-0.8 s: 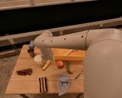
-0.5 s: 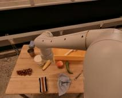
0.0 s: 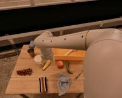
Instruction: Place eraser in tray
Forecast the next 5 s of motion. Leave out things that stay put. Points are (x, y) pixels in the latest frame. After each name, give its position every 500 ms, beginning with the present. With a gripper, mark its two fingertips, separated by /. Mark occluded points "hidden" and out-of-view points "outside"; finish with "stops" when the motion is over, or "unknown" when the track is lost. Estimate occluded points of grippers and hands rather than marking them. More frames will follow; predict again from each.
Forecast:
striped eraser: (43, 85) (43, 85) (43, 85) (43, 85) (43, 85) (43, 85) (43, 85) (43, 85) (43, 85) (42, 82) (41, 75)
robot's right gripper: (42, 64)/(54, 63) (42, 64)/(54, 63) (42, 64)/(54, 63) (40, 68)/(52, 66) (34, 81)/(46, 76) (34, 85)/(46, 79) (36, 85)/(47, 79) (36, 86)/(47, 80) (40, 84)/(45, 82) (43, 81)/(44, 80) (41, 74)/(42, 74)

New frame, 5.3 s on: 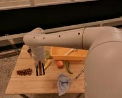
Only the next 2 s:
striped eraser: (40, 68) (48, 55) (56, 50) (58, 50) (60, 50)
robot's right gripper: (40, 67)/(41, 67) (47, 54)/(48, 54) (54, 47)/(59, 47) (54, 47)/(65, 47) (54, 45)/(67, 47)

